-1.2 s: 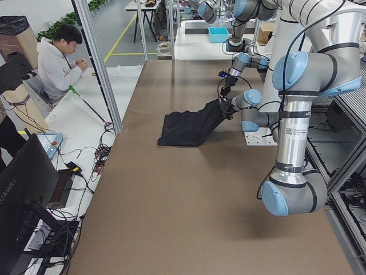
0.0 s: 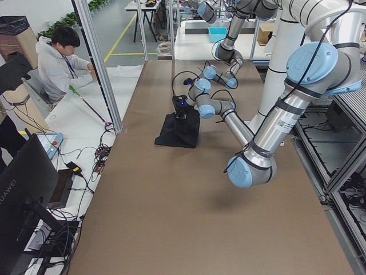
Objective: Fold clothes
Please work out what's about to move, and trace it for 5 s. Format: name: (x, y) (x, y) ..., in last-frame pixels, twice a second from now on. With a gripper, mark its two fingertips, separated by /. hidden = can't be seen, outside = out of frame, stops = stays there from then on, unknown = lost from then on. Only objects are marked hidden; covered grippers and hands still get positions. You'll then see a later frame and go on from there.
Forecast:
left gripper: (180, 120)/(181, 119) (174, 123)/(175, 122) (167, 125)/(168, 124) (165, 127)/(166, 126) (166, 128)/(167, 127) (164, 130)/(166, 128) (162, 132)/(164, 129) (156, 150)/(159, 148) (150, 184)/(155, 183) (150, 223)/(155, 220) (149, 262)/(155, 258)
right gripper: (185, 105)/(186, 104) (179, 107)/(181, 106) (174, 108)/(175, 108) (172, 109)/(173, 109) (172, 110)/(173, 110) (168, 110)/(170, 109) (163, 109)/(165, 108) (162, 102)/(165, 101) (168, 89)/(172, 88) (177, 71)/(181, 71) (186, 54)/(190, 54)

